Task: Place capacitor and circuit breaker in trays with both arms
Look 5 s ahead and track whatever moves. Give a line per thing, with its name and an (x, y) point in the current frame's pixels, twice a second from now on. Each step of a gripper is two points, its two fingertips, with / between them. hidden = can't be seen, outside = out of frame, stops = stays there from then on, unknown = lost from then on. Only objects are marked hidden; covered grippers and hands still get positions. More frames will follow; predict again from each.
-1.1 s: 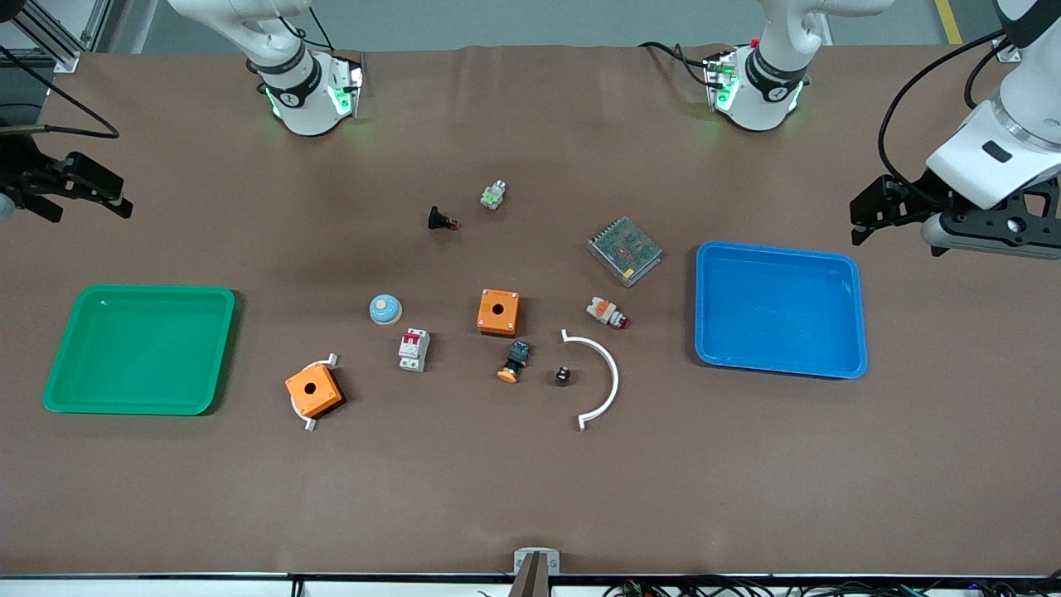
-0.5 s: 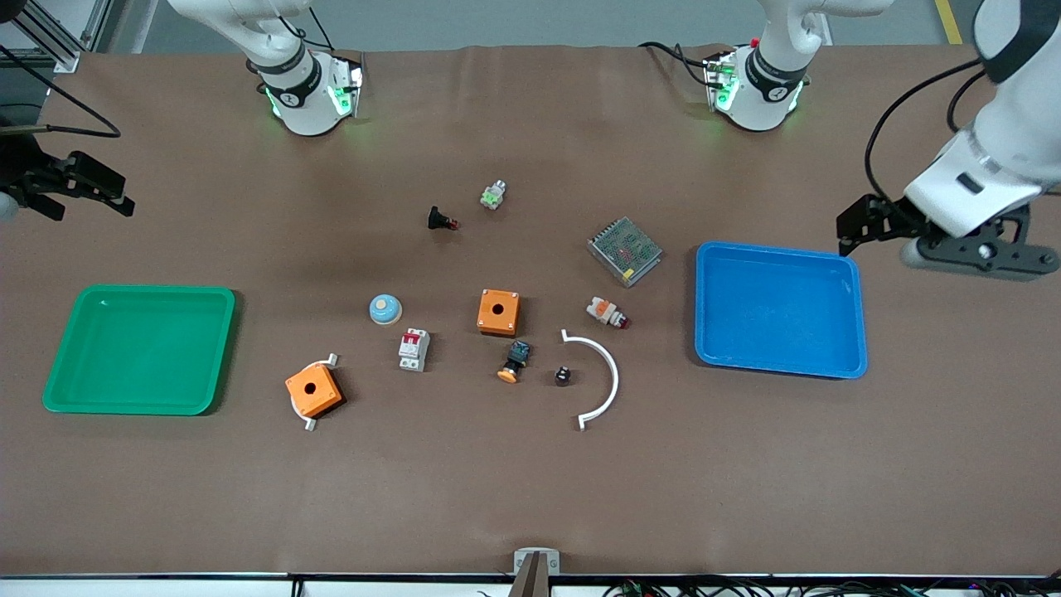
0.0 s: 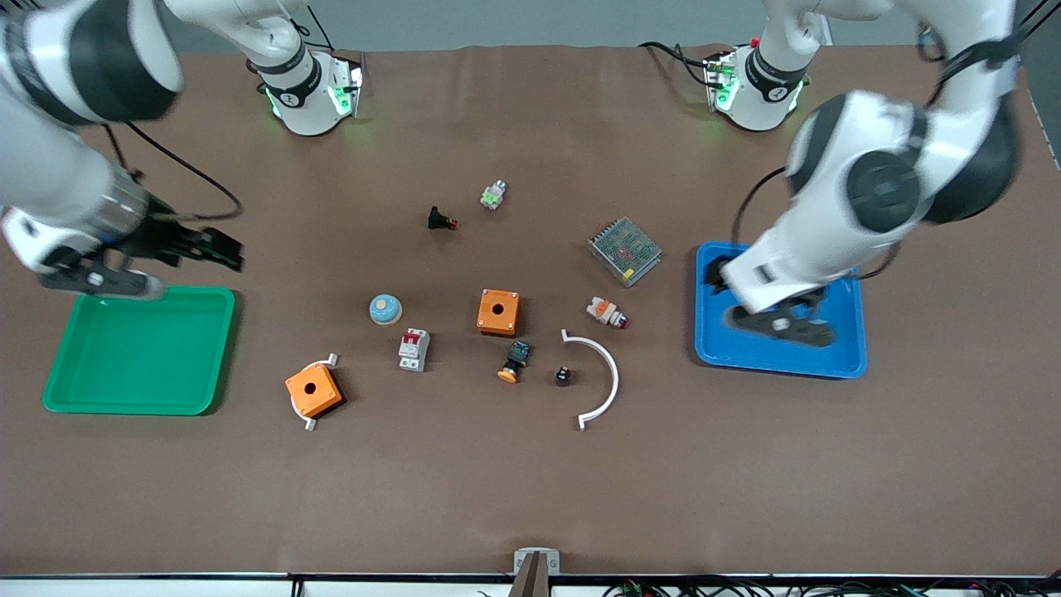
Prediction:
white and red circuit breaker: (414, 348) (414, 348) (414, 348) (401, 345) (382, 340) (269, 322) (162, 327) (161, 337) (168, 340) (175, 342) (177, 343)
small black capacitor: (562, 376) hidden hidden hidden hidden hidden hidden hidden hidden (751, 318) (751, 318)
robot's left gripper: (715, 291)/(773, 304) (589, 350)/(639, 355) (548, 374)/(593, 378) (541, 375)/(578, 377) (547, 375)/(568, 376) (551, 378)/(568, 379) (582, 396)/(599, 394) (687, 378)/(705, 377) (776, 334)/(794, 336) (747, 319)/(763, 321) (742, 321)/(767, 325)
robot's right gripper: (186, 263)/(243, 267) (325, 310)/(374, 319) (379, 337)/(422, 348) (399, 344)/(431, 351) (394, 346)/(413, 350) (255, 321)/(278, 321) (143, 327)/(165, 323) (147, 338)/(167, 332) (158, 343)/(176, 337) (146, 349)/(185, 338) (115, 347)/(166, 333)

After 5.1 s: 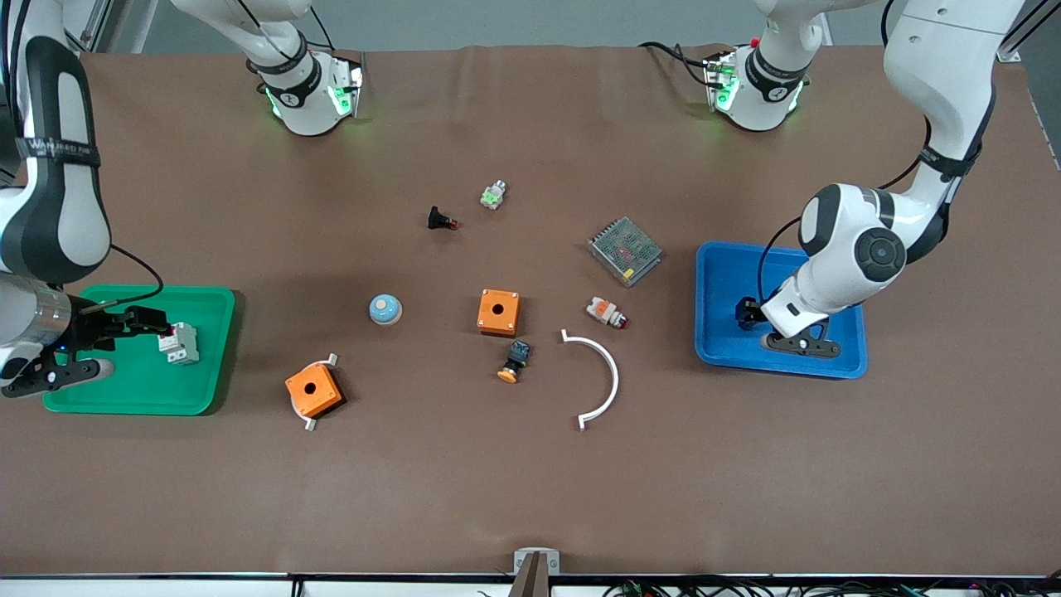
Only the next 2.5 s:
robot's left gripper: (742, 324)/(773, 329) (771, 339)/(822, 346) (832, 329)/(894, 334) (888, 282)/(960, 289) (912, 264)/(990, 273) (908, 261)/(987, 268)
robot's right gripper: (115, 343)/(167, 330) (170, 321)/(228, 318) (237, 303)/(296, 304) (224, 283)/(286, 284) (132, 226)/(198, 227) (63, 215)/(130, 214)

